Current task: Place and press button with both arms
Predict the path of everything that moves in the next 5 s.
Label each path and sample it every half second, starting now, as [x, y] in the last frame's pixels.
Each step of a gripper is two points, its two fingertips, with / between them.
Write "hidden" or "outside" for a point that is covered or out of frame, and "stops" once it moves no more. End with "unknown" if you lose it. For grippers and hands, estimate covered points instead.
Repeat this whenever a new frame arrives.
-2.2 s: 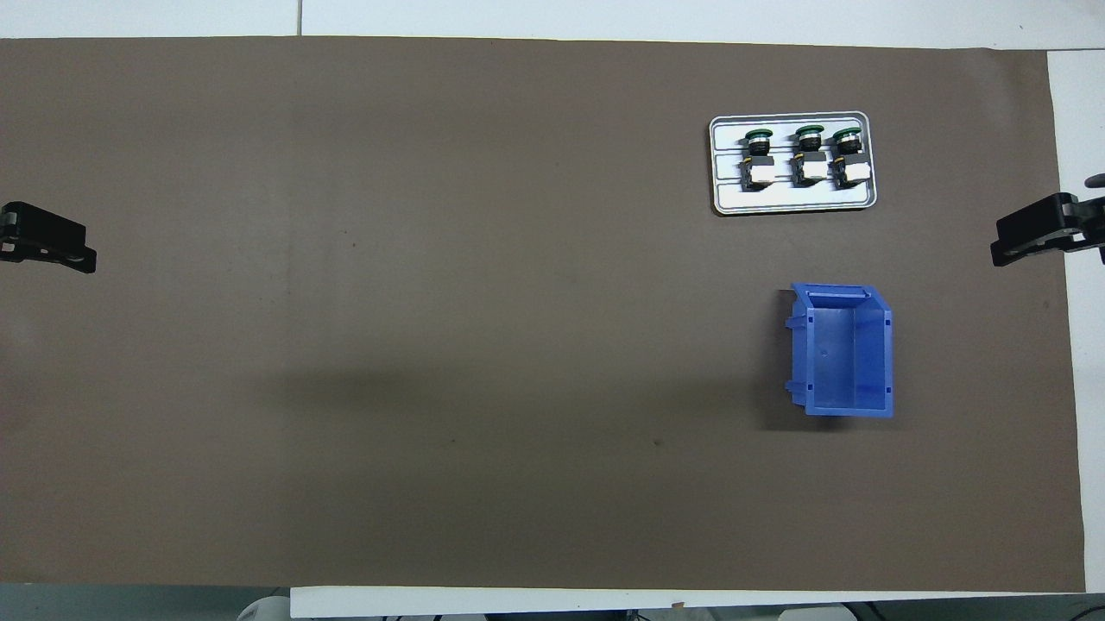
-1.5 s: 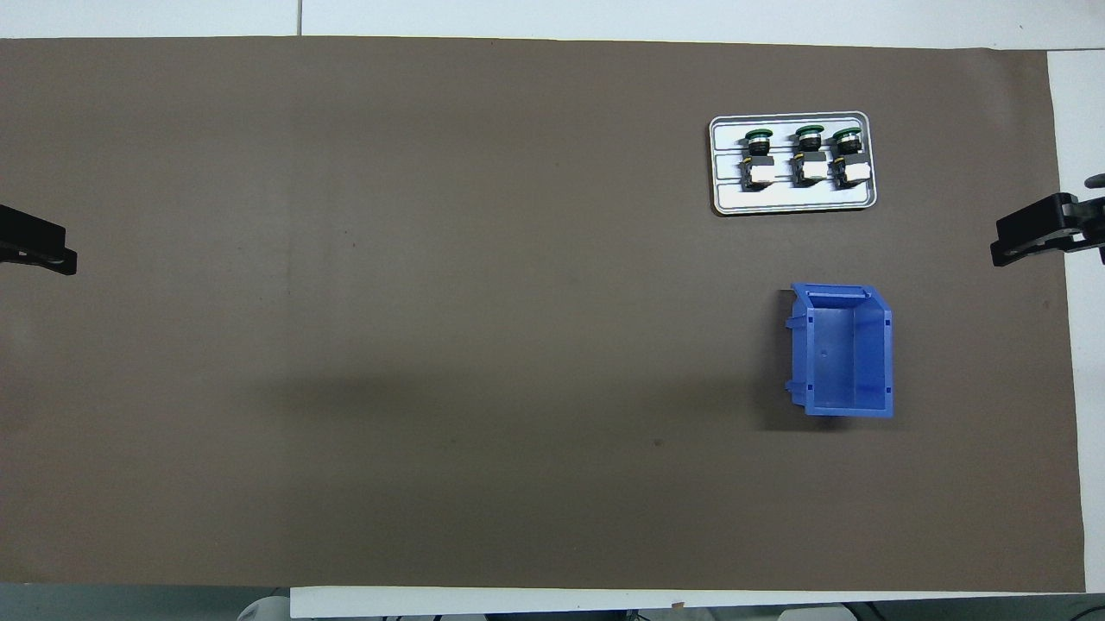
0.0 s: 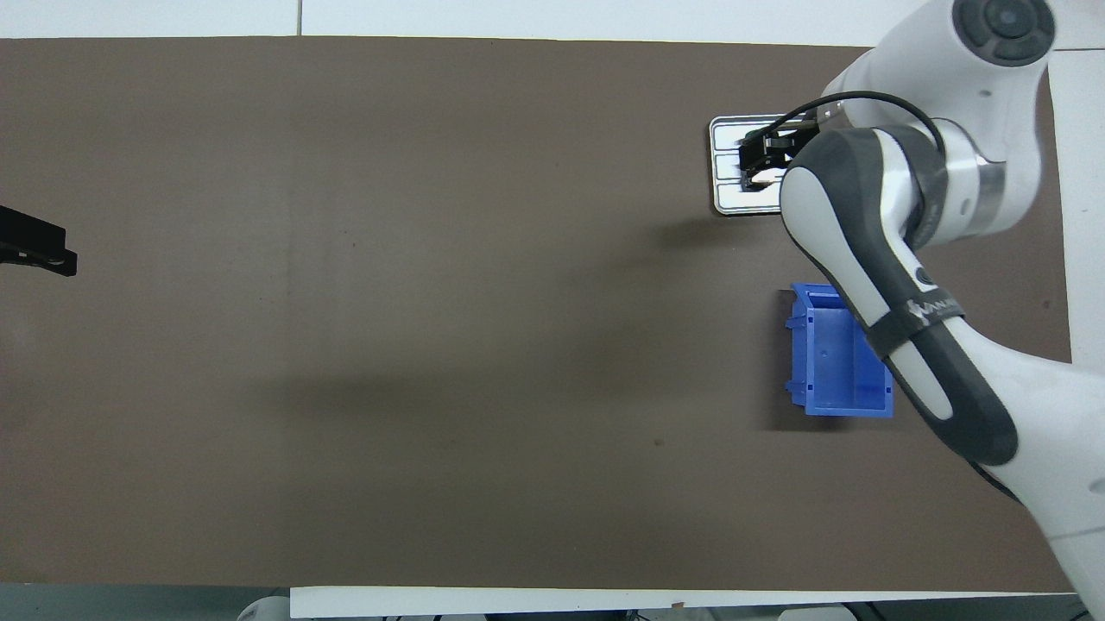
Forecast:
robot's right gripper: [820, 164]/[752, 169] [786, 157]/[726, 160] [784, 160]/[728, 163] [784, 166]/[739, 168] [777, 170]/[744, 172] [782, 169]/[754, 170] [688, 228]/[657, 220] [572, 307]/[547, 291] [536, 318]/[525, 293] stops

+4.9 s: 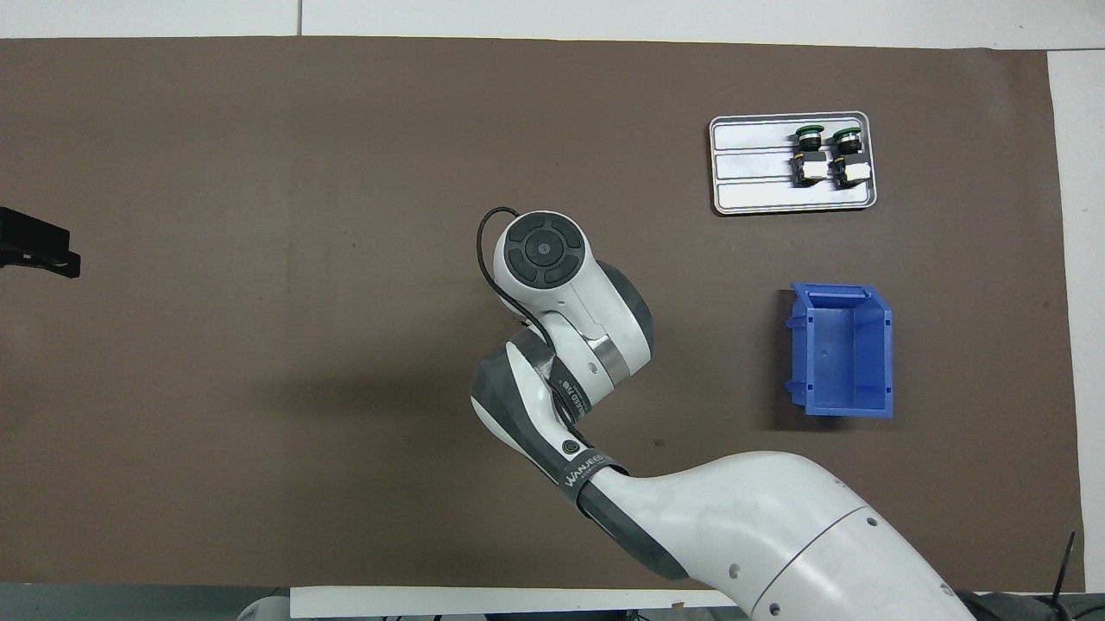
robot's left gripper: [65, 266]/outside [66, 264]/outside [67, 260]/outside [110, 259]/[14, 284] [181, 252]/[96, 296] [305, 266]/[252, 329] [414, 278]/[390, 350] [491, 293]/[478, 360] [534, 290]/[527, 352] [548, 277]/[544, 337] [549, 271]/[546, 329]
robot's right gripper: [529, 319]/[527, 293] [528, 322]/[525, 286] [550, 292]/[548, 227] [706, 255]/[677, 183] [923, 261]/[857, 197] [1072, 263]/[970, 248] [1087, 263]/[991, 262] stops

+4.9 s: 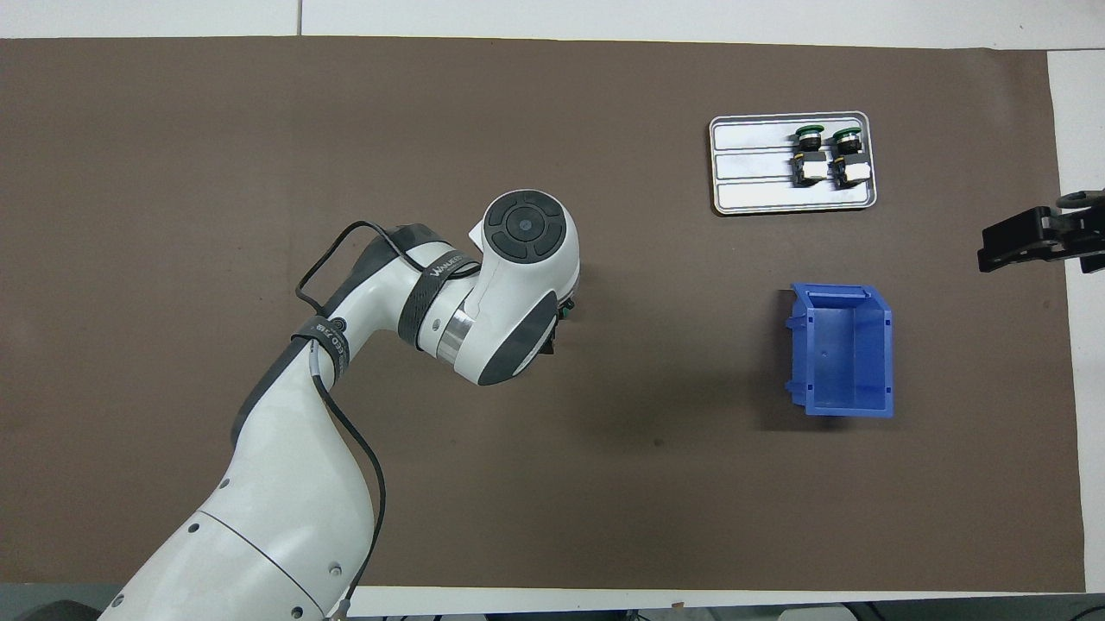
green-capped push button: [539, 307] [539, 307] [539, 307] [539, 307] [535, 301] [514, 261] [490, 252] [492, 254] [505, 255] [501, 263] [493, 271]
robot's left gripper: [548, 273]/[544, 332] [550, 275]/[548, 322] [549, 275]/[547, 320] [550, 283]/[549, 308] [551, 283]/[550, 304] [528, 245]/[527, 268] [498, 239]/[497, 263] [497, 241]/[495, 264] [511, 241]/[508, 264] [506, 245]/[504, 269] [495, 259]/[493, 284]

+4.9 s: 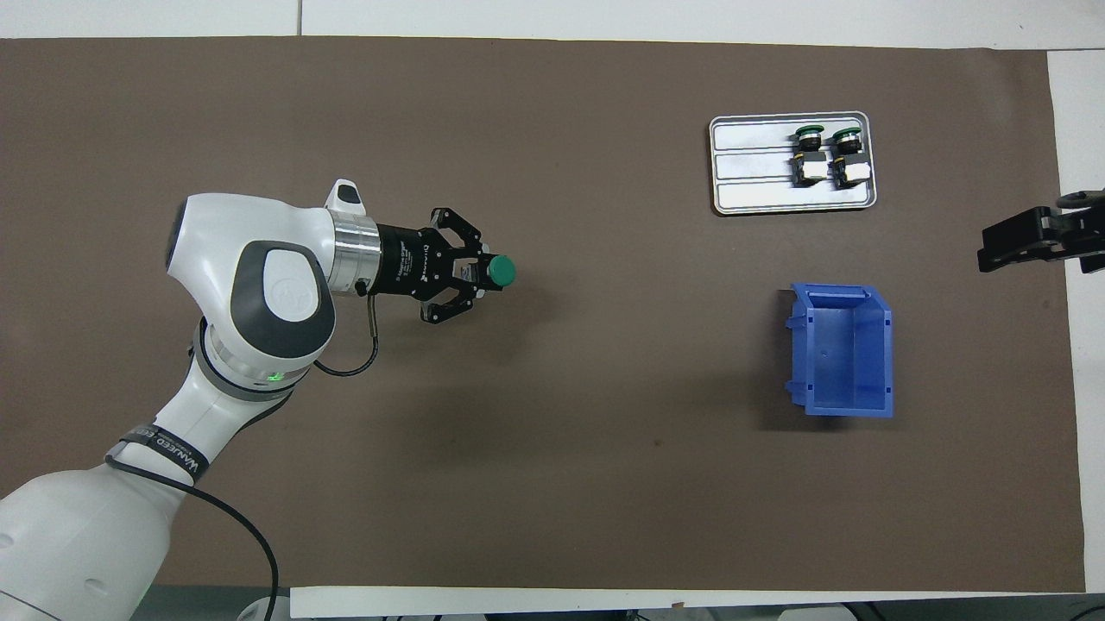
green-capped push button: [495, 271] [474, 271] [467, 272] [479, 276] [494, 287] [504, 295] stops
robot's left gripper: [496, 259]/[494, 283] [459, 248]/[460, 273] [467, 256]/[469, 280] [482, 254]/[486, 278] [498, 271]/[502, 294] [505, 278]/[508, 301] stops

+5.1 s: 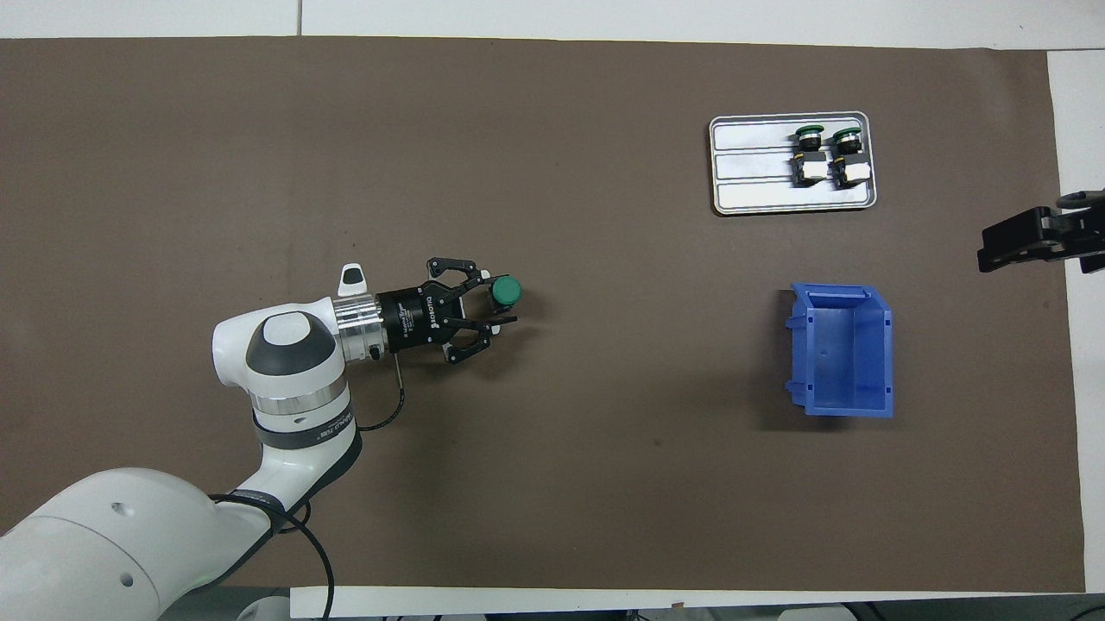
robot's left gripper: [503, 275]/[510, 310] [493, 263]/[505, 324] [474, 243]/[490, 305] [452, 231]/[466, 297] [414, 231]/[417, 298] [401, 239]/[390, 303] [390, 253]/[348, 301] [415, 273]/[364, 304] [472, 279]/[455, 288] [491, 282]/[490, 282] [497, 271]/[496, 271]

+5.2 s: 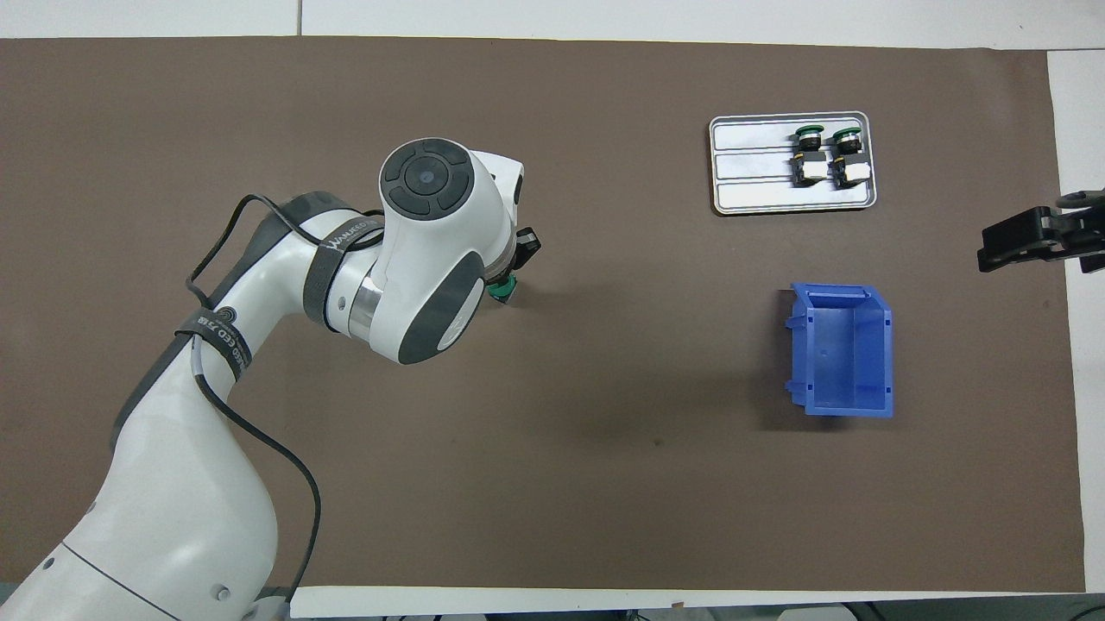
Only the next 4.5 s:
robot's left gripper: [499, 274]/[498, 275] [501, 274]/[501, 275] [508, 267]/[493, 276] [483, 234]/[433, 267] [404, 240]/[337, 272] [267, 231]/[190, 257] [134, 258]/[44, 278] [71, 283]/outside [28, 287]/outside [33, 285]/outside
robot's right gripper: [1083, 261]/[987, 261] [1083, 261]/[987, 261] [1083, 261]/[987, 261] [1080, 261]/[984, 261] [1037, 261]/[946, 253] [800, 231]/[716, 203] [560, 238]/[496, 202] [523, 275]/[469, 243] [529, 291]/[477, 262] [522, 298]/[478, 274]

